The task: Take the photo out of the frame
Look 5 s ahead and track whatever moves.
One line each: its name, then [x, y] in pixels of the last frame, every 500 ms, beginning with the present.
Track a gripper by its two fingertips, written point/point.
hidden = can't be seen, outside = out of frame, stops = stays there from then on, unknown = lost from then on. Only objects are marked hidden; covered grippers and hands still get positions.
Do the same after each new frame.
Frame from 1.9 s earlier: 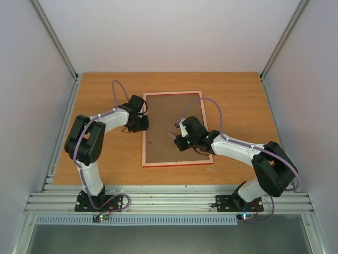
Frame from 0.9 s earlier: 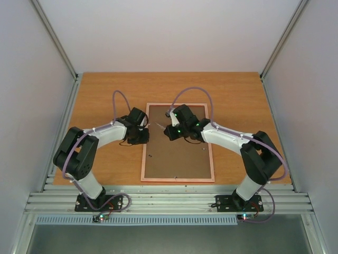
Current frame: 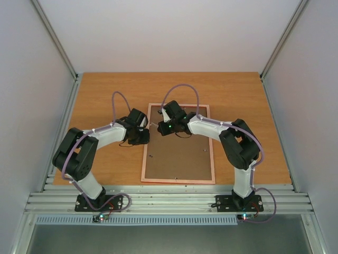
red-edged wooden picture frame: [178, 142] [178, 142] [178, 142] [178, 142] [178, 142] [178, 142] [178, 142] [178, 142] [172, 138] [160, 134] [155, 130]
clear-handled screwdriver: [160, 127] [161, 128] [161, 128] [161, 129] [164, 131] [170, 133] [180, 132] [185, 132] stops
robot's left gripper: [147, 140]/[149, 140] [147, 140]/[149, 140] [147, 140]/[149, 140] [147, 140]/[149, 140] [147, 140]/[149, 140] [146, 141]/[151, 141] [145, 136]/[152, 136] [145, 136]/[150, 136] [144, 136]/[146, 136] [126, 145]/[128, 143] [131, 148]/[132, 146]
robot's right gripper: [157, 130]/[159, 129] [158, 131]/[159, 130] [158, 133]/[159, 131] [158, 134]/[160, 132] [162, 135]/[164, 134] [169, 138]/[171, 136] [184, 138]/[186, 136] stops

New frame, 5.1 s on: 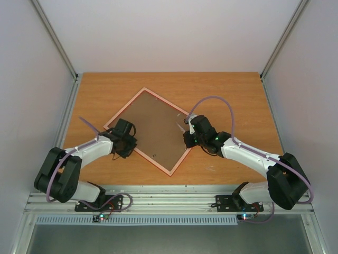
red-edged wooden picture frame: [156, 128] [157, 129] [157, 129] [157, 129] [159, 129] [171, 132] [176, 134] [180, 136] [183, 138] stops
clear-handled screwdriver: [185, 132] [184, 132] [183, 133] [183, 134] [183, 134] [183, 134] [182, 135] [181, 135] [180, 135] [175, 133] [170, 130]
robot's left gripper: [134, 148]/[135, 146] [127, 146]/[137, 137] [110, 126]/[125, 121] [105, 120]/[119, 113] [110, 122]/[122, 115] [123, 129]/[134, 124] [129, 137]/[136, 135] [136, 147]/[140, 146] [141, 159]/[145, 158] [133, 162]/[144, 160] [135, 145]/[145, 144]
robot's right gripper: [184, 135]/[185, 134] [183, 136]/[185, 134] [182, 137]/[184, 135] [182, 138]/[183, 136] [181, 138]/[183, 136] [181, 138]/[183, 137] [181, 138]/[183, 137] [181, 139]/[182, 137] [180, 139]/[181, 138] [178, 141]/[180, 140] [169, 133]/[171, 131]

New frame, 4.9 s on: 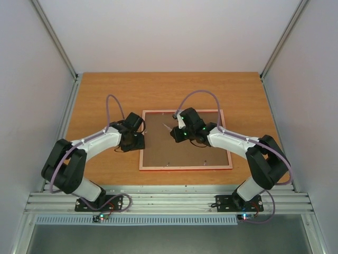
clear-handled screwdriver: [172, 131] [163, 128] [159, 130] [158, 131] [158, 133] [158, 135] [163, 136] [172, 137] [181, 137] [183, 135] [183, 134]
robot's left gripper: [134, 147]/[144, 145] [140, 143]/[145, 143] [143, 143]/[146, 143] [144, 143]/[146, 143] [144, 143]/[146, 143] [144, 143]/[146, 143] [144, 143]/[146, 143] [143, 143]/[146, 142] [139, 135]/[149, 134] [141, 122]/[151, 121] [141, 121]/[147, 120]
robot's right gripper: [171, 134]/[172, 132] [162, 132]/[164, 130] [157, 134]/[159, 132] [156, 135]/[157, 134] [156, 137]/[157, 135] [156, 140]/[157, 139] [159, 142]/[160, 141] [163, 144]/[165, 142] [179, 141]/[181, 140] [181, 138]/[183, 137] [182, 137]/[184, 136]

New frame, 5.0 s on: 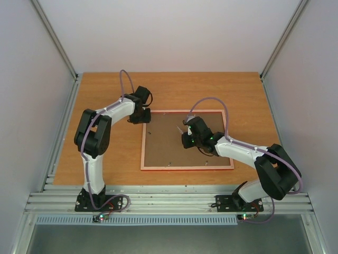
red-edged wooden picture frame: [186, 139] [186, 139] [183, 137] [179, 133] [185, 134] [186, 134] [186, 134] [186, 133] [185, 132] [184, 129] [183, 129]
robot's left gripper: [142, 121]/[148, 120] [144, 121]/[147, 121] [139, 124]/[141, 124] [133, 131]/[135, 130] [138, 142]/[140, 140] [132, 128]/[143, 124] [135, 124]/[148, 124] [138, 123]/[149, 124] [141, 125]/[148, 125] [139, 134]/[144, 133] [142, 144]/[147, 143]

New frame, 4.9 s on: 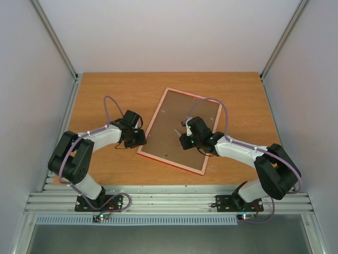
clear-handled screwdriver: [181, 136] [178, 138] [172, 140] [167, 144] [164, 145] [163, 146] [163, 146] [163, 147] stops
robot's left gripper: [142, 143]/[146, 142] [144, 155]/[150, 153] [140, 148]/[149, 146] [143, 148]/[151, 148] [146, 149]/[151, 149] [147, 149]/[150, 149] stops
robot's right gripper: [179, 140]/[181, 138] [176, 142]/[178, 140] [171, 144]/[172, 142] [164, 149]/[166, 148] [162, 150]/[163, 148] [162, 151]/[163, 149] [161, 151]/[162, 150] [161, 152]/[162, 150] [162, 154]/[163, 152] stops

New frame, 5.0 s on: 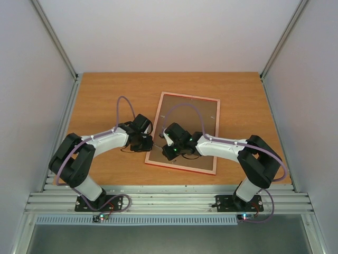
red-edged wooden picture frame: [186, 131] [187, 130] [187, 129] [186, 130] [184, 131] [180, 134] [180, 134] [180, 134] [177, 135] [167, 136] [165, 131]
clear-handled screwdriver: [164, 149] [165, 147] [167, 146] [172, 143] [176, 141] [181, 138] [191, 134] [206, 130] [207, 131] [201, 133] [198, 134]
robot's left gripper: [149, 148]/[152, 148] [150, 147]/[153, 146] [150, 146]/[153, 146] [150, 146]/[153, 146] [149, 148]/[152, 148] [138, 158]/[145, 157] [136, 143]/[149, 142] [141, 136]/[152, 136] [143, 138]/[147, 138] [133, 147]/[136, 146] [140, 151]/[143, 149]
robot's right gripper: [163, 154]/[164, 152] [164, 152]/[165, 150] [166, 150]/[167, 148] [172, 146]/[173, 145] [174, 145]/[175, 143] [180, 142]/[182, 140] [188, 138]/[190, 136] [206, 132]/[208, 131] [206, 134]/[208, 133] [200, 135]/[202, 134] [196, 137]/[198, 136]

